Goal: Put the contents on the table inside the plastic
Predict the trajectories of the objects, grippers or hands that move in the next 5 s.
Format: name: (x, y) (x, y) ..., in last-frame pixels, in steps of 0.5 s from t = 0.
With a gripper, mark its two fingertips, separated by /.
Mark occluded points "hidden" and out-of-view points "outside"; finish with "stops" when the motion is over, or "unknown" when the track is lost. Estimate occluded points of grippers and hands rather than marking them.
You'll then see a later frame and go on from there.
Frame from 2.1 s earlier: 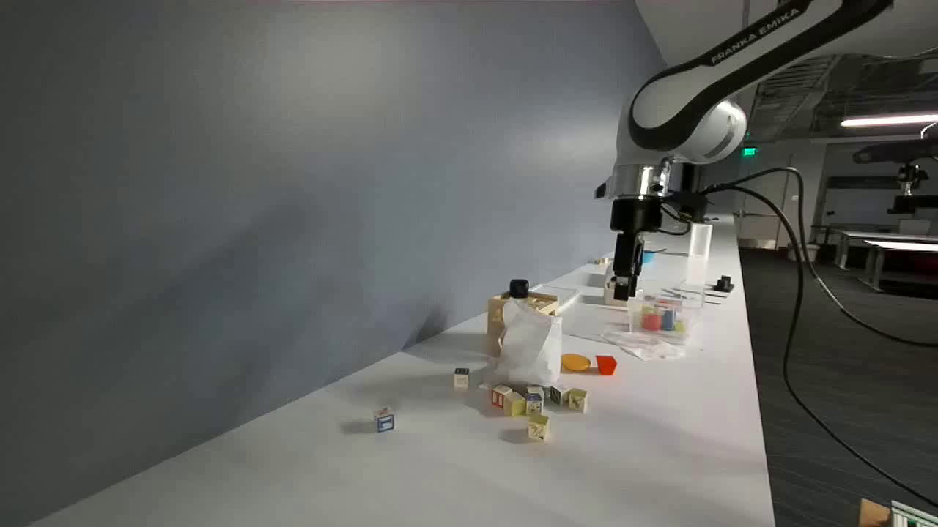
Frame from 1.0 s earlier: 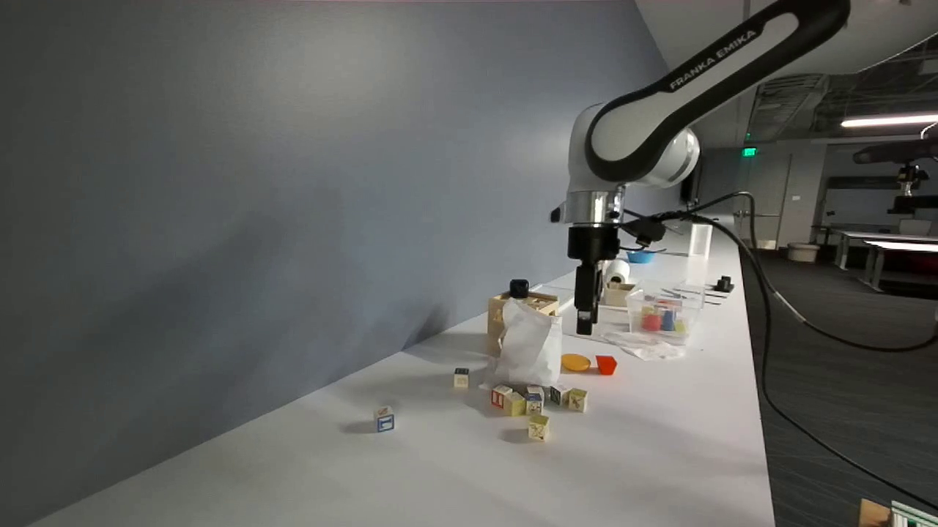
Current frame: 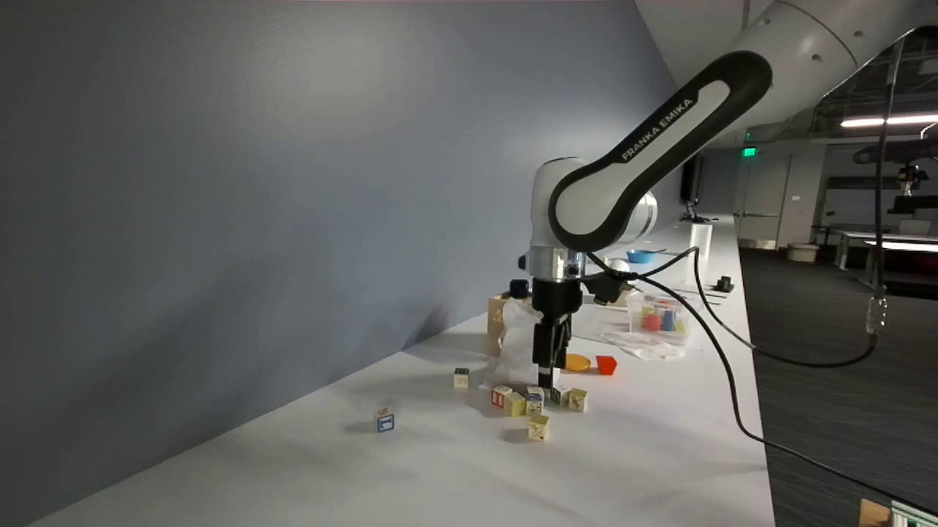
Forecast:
yellow alphabet block: (538, 427) (538, 427) (538, 427) (538, 413) (538, 370) (557, 325) (578, 286) (559, 291) (531, 309) hidden hidden
gripper: (559, 366)/(546, 384) (556, 397)/(537, 420) (550, 408)/(532, 434) (541, 420)/(533, 434) (535, 380)/(528, 388) (564, 300)/(555, 304) (586, 281)/(574, 283) (562, 289)/(550, 291) (537, 312)/(525, 314) (548, 284)/(523, 289) (526, 297)/(498, 301)

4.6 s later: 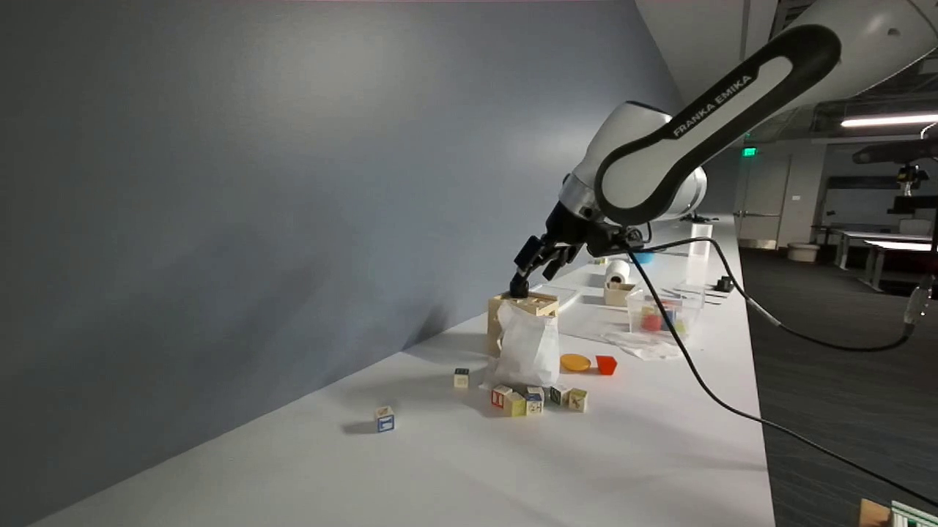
yellow alphabet block: (577, 400) (577, 400) (577, 400) (577, 400) (577, 400) (577, 400) (577, 400) (577, 400) (575, 404) (570, 383) (565, 341)
gripper: (545, 277)/(518, 283) (525, 306)/(497, 310) (545, 359)/(519, 370) (578, 376)/(565, 400) (589, 377)/(579, 404) (593, 381)/(580, 405) (593, 392)/(582, 413) (586, 392)/(577, 407) (579, 397)/(574, 406) (574, 386)/(570, 395) (565, 337)/(560, 344)

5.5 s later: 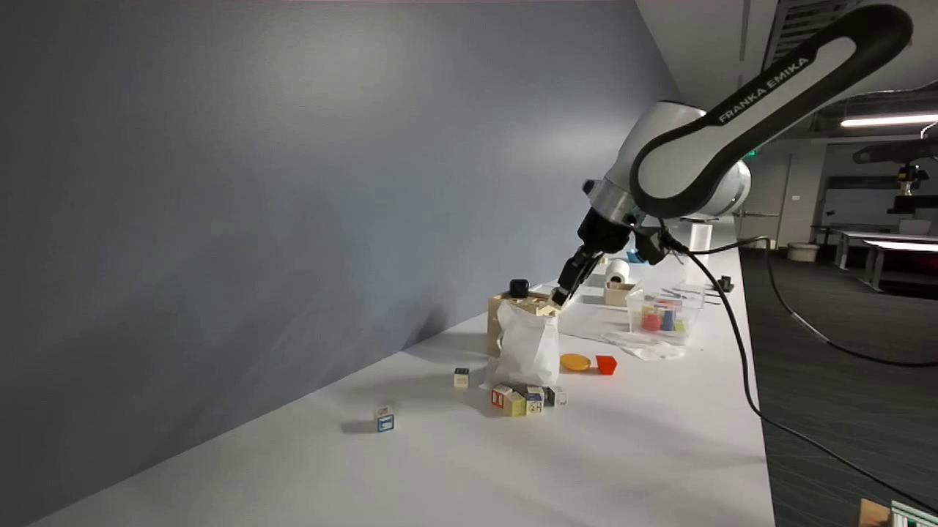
gripper: (564, 297)/(558, 302) (559, 283)/(551, 287) (547, 295)/(539, 300) (536, 299)/(523, 308) (536, 280)/(517, 292) (544, 298)/(527, 306) (567, 331)/(540, 334) (577, 370)/(536, 370) (569, 383)/(526, 383) (564, 382)/(521, 382) (547, 390)/(505, 389)

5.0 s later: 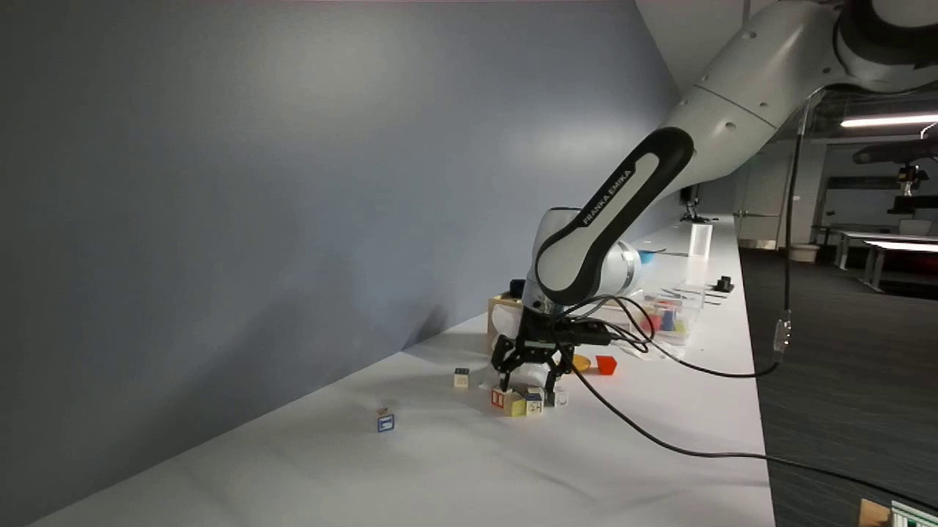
yellow alphabet block: (514, 404) (513, 405) (510, 407) (510, 407) (510, 407) (509, 405) (505, 400) (502, 394) (511, 343) (521, 288) (528, 271)
blue and white alphabet block: (533, 403) (531, 404) (528, 405) (528, 405) (528, 405) (527, 404) (524, 399) (521, 394) (529, 344) (538, 291) (544, 276)
gripper: (547, 390)/(505, 389) (536, 398)/(495, 396) (533, 400)/(491, 398) (536, 393)/(493, 390) (542, 393)/(498, 391) (544, 398)/(501, 397) (534, 404)/(494, 403) (522, 394)/(491, 392) (513, 335)/(482, 328) (529, 273)/(502, 259) (554, 281)/(527, 268)

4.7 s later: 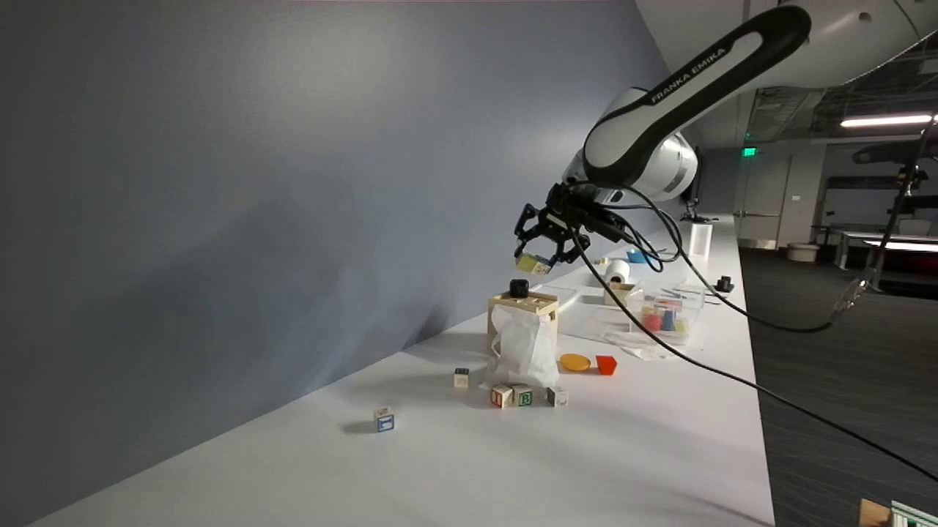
yellow alphabet block: (526, 262) (529, 279) (532, 296) (530, 304) (523, 306) (517, 308) (520, 310) hidden hidden hidden hidden
blue and white alphabet block: (542, 266) (545, 284) (548, 301) (546, 308) (539, 310) (533, 311) (535, 313) hidden hidden hidden hidden
gripper: (544, 270)/(518, 256) (554, 293)/(528, 280) (553, 317)/(526, 305) (548, 309)/(522, 299) (538, 310)/(513, 300) (526, 322)/(500, 313) (535, 330)/(508, 322) (546, 326)/(508, 315) (546, 310)/(509, 297) (555, 298)/(518, 290) (556, 298)/(524, 290)

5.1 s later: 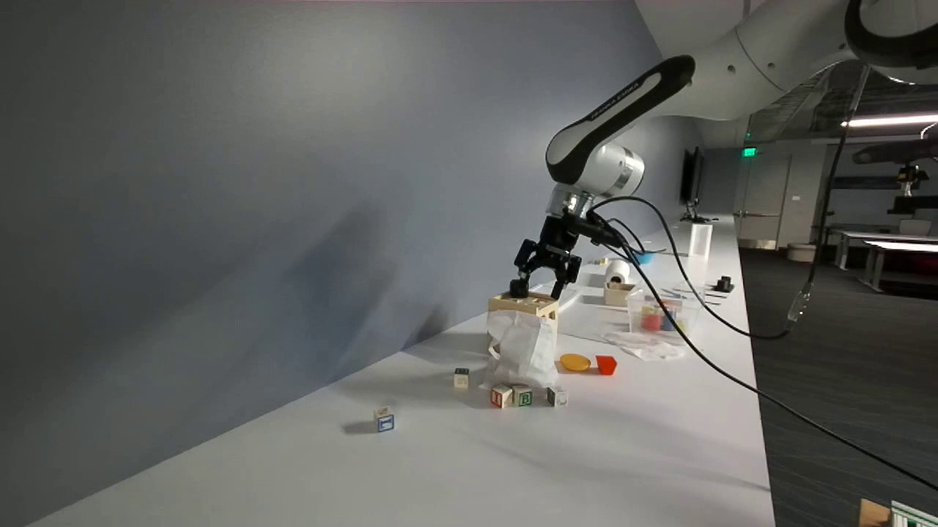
white plastic bag: (525, 350) (525, 350) (525, 350) (525, 350) (525, 350) (522, 350) (513, 339) (511, 334) (519, 338) (537, 360) (538, 362)
gripper: (555, 299)/(524, 291) (551, 304)/(522, 302) (538, 321)/(512, 320) (531, 324)/(507, 323) (525, 334)/(515, 333) (519, 325)/(519, 325) (512, 292)/(511, 292) (513, 283)/(513, 283) (519, 290)/(515, 290) (527, 290)/(508, 287) (542, 296)/(514, 291)

